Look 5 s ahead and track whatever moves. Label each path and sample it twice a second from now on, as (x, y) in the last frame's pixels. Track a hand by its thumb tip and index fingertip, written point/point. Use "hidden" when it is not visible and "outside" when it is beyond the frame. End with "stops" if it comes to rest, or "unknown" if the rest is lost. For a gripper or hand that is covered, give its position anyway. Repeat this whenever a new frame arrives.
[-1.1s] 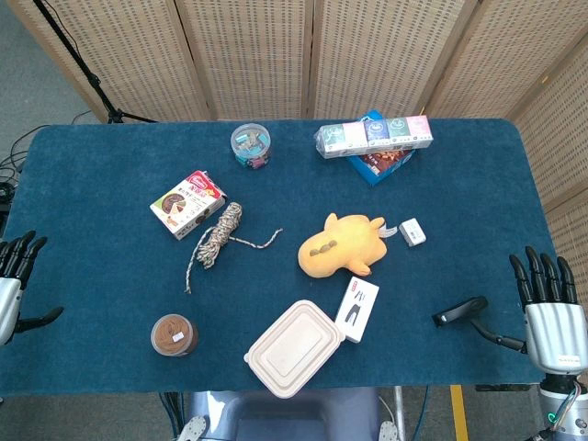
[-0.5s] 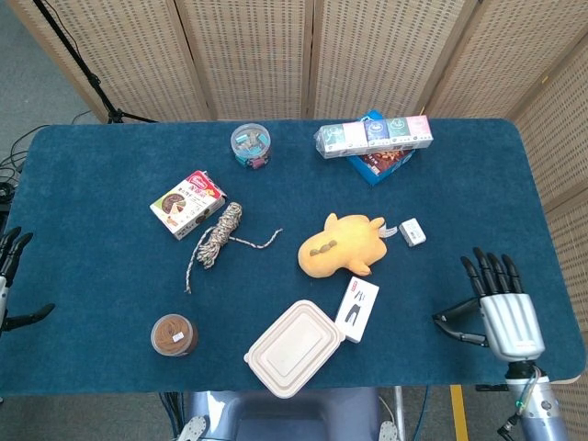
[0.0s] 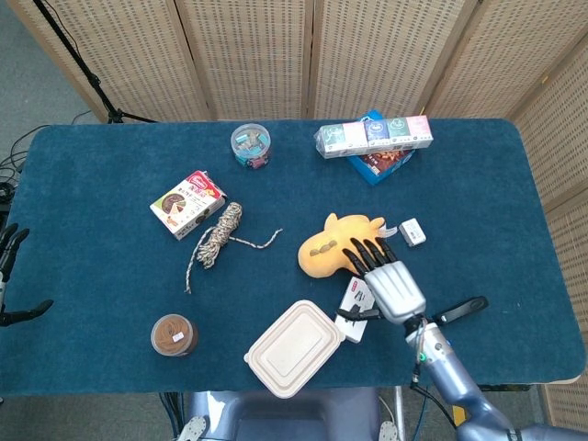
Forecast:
left robot hand: (52, 300)/(29, 230) (52, 300)/(30, 229) (52, 302)/(30, 230) (55, 305)/(35, 233) (57, 305)/(37, 234) (59, 306)/(40, 234) stops
right robot hand: (335, 311)/(344, 250) (272, 300)/(277, 241) (261, 271)/(272, 216) (256, 272)/(267, 218) (267, 265)/(279, 214) (286, 253)/(300, 204) (282, 256)/(295, 206) (269, 263)/(280, 214) (286, 253)/(300, 206) (299, 244)/(314, 198) (268, 270)/(277, 218)

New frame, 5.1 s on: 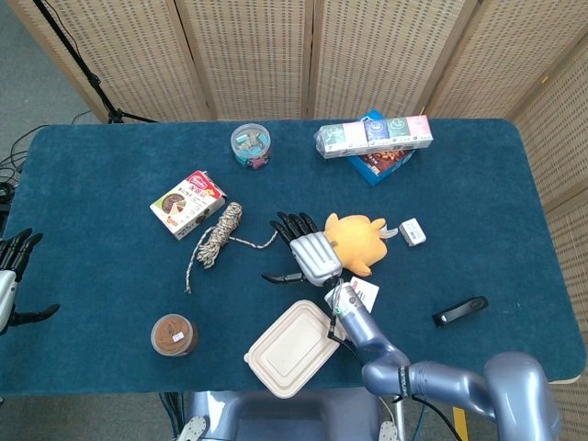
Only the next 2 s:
yellow plush toy: (343, 245) (345, 246) (357, 240) (351, 242) (343, 245)
right robot hand: (262, 275)/(270, 221) (283, 259)/(295, 212) (321, 238)/(340, 194) (319, 242)/(336, 198) (341, 260)/(359, 206)

